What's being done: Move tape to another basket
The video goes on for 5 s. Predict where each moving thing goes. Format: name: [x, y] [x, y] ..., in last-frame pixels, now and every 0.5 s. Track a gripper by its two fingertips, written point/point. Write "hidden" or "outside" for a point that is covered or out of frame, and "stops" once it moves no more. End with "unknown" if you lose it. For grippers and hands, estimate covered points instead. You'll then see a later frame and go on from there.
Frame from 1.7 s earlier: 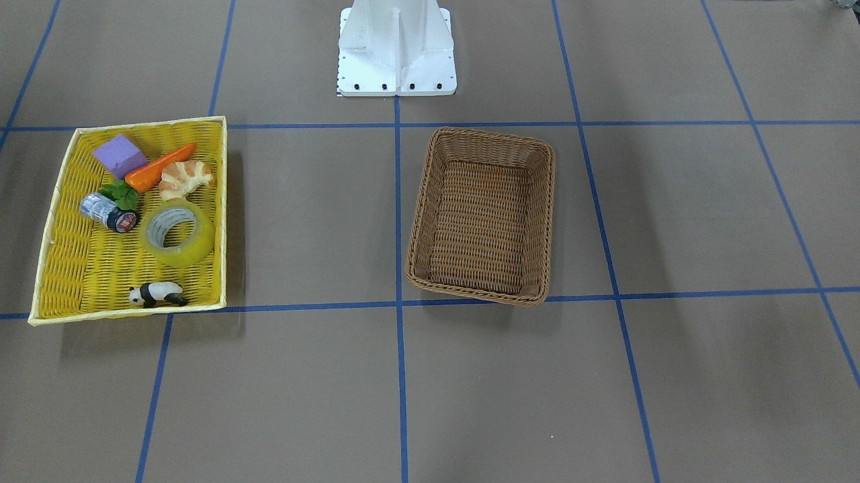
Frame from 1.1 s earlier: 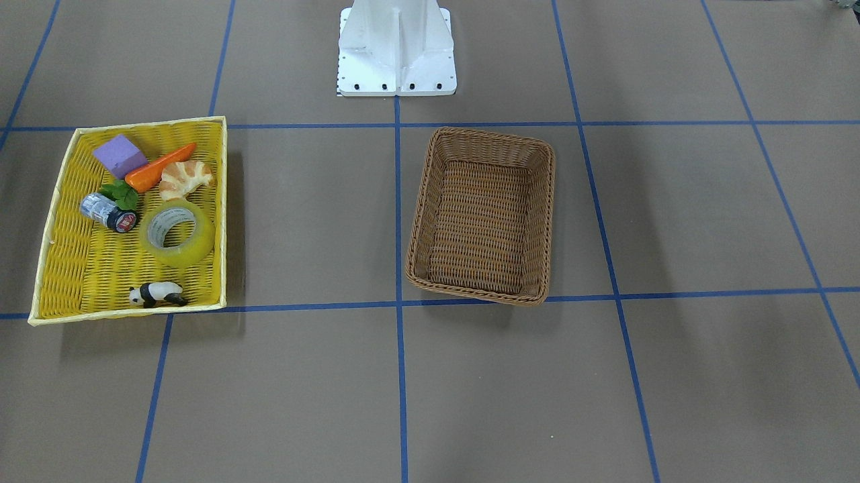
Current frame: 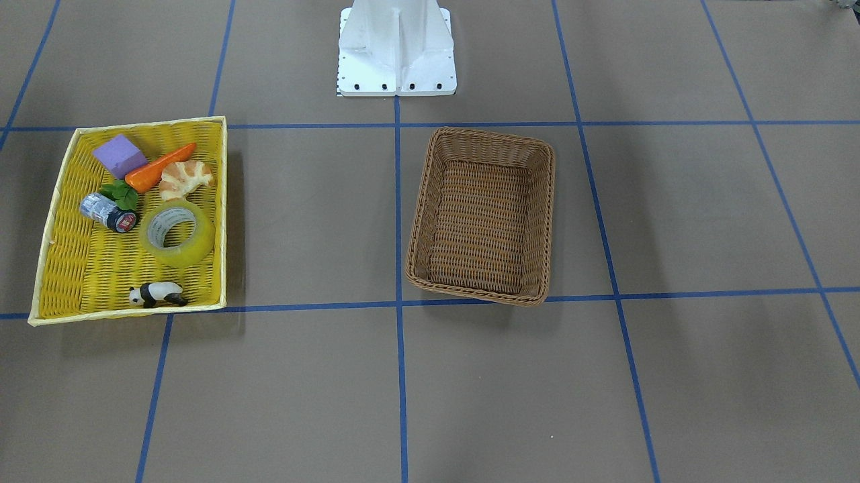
yellow tape roll: [177, 233] [177, 233] [177, 233] [177, 233] [177, 233] [175, 233] [172, 231] [169, 230] [168, 219] [172, 196] [192, 165]
robot's left gripper: outside outside outside outside outside outside outside outside outside outside/[820, 221] [761, 228]/[731, 216]
robot's right gripper: outside outside [78, 233]/[18, 266] [146, 232]/[99, 267] [165, 230]/[123, 264] [174, 230]/[134, 263] [172, 233]/[138, 261] [159, 246]/[149, 254] [128, 235]/[118, 244] [135, 205]/[125, 214] [166, 189]/[158, 198]

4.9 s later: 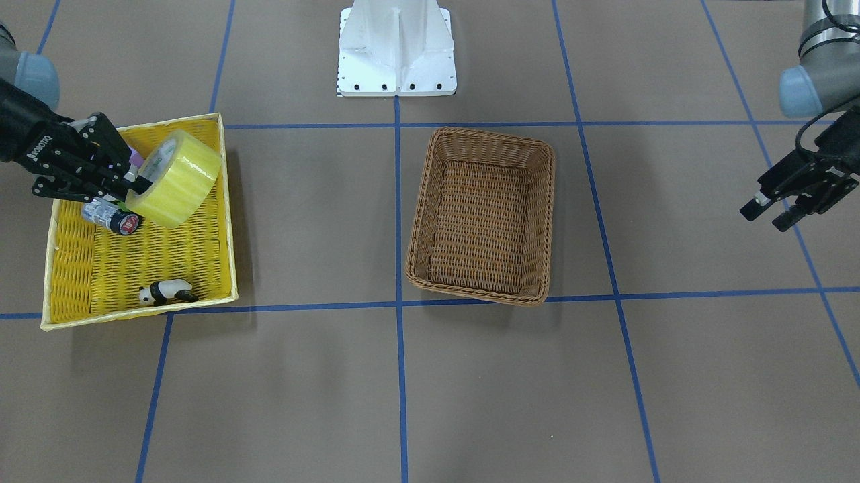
yellow tape roll: [175, 178] [249, 120] [323, 62] [368, 38] [395, 28] [404, 23] [407, 25] [407, 30] [407, 33] [409, 29] [411, 26]
robot's left gripper: [777, 227]/[745, 217] [702, 220]/[678, 199] [599, 161]/[604, 138] [503, 92]/[517, 70] [473, 52]/[498, 35] [441, 39]/[464, 22] [429, 33]/[448, 18] [425, 24]/[442, 8] [420, 18]/[434, 5] [418, 19]/[429, 8] [417, 13]/[420, 9]
robot's right gripper: [154, 193]/[145, 202] [218, 155]/[212, 165] [310, 85]/[306, 97] [372, 44]/[369, 56] [389, 40]/[386, 51] [396, 35]/[393, 47] [399, 38]/[395, 49] [399, 44]/[395, 55] [399, 47]/[395, 58] [399, 48]/[396, 60] [403, 41]/[395, 67]

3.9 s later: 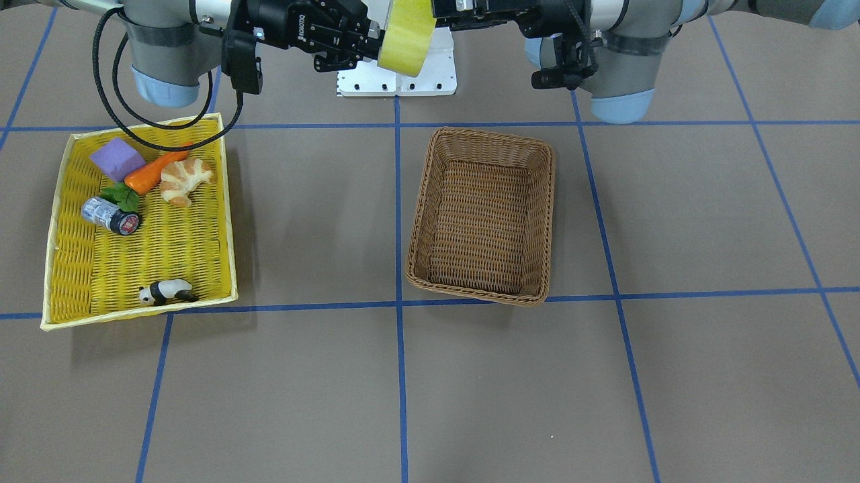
yellow tape roll: [407, 34] [409, 30] [411, 27] [412, 23] [424, 65] [436, 110] [456, 147] [485, 171] [495, 194] [484, 208] [483, 210]
robot's left gripper: [421, 19]/[436, 5] [419, 19]/[431, 8] [416, 14]/[420, 10] [422, 9]/[425, 5] [440, 27]/[443, 23] [436, 90]/[433, 84] [450, 140]/[443, 137] [479, 165]/[469, 164] [480, 189]/[470, 189] [468, 204]/[458, 205] [508, 199]/[472, 199]
robot's right gripper: [399, 46]/[395, 57] [399, 48]/[396, 59] [403, 42]/[396, 66] [392, 32]/[380, 77] [333, 69]/[321, 111] [197, 176]/[174, 210] [1, 258]/outside outside outside outside outside

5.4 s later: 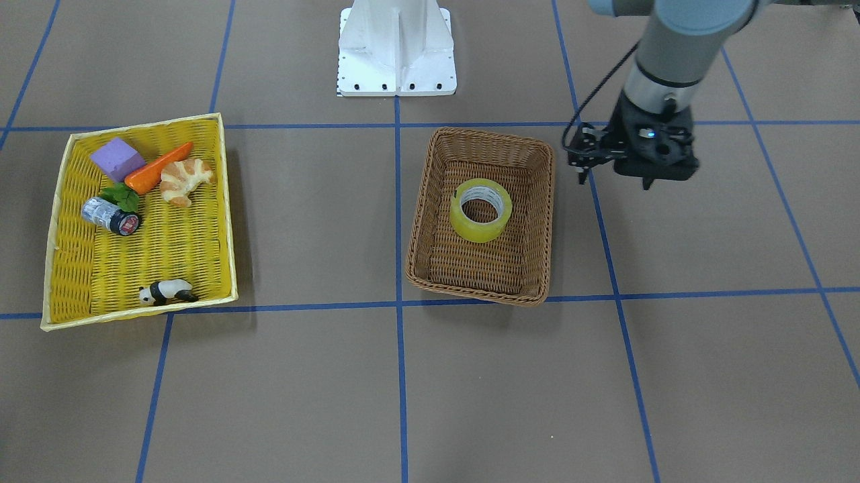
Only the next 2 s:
robot's left gripper: [636, 184]/[579, 178] [815, 177]/[752, 178] outside outside outside

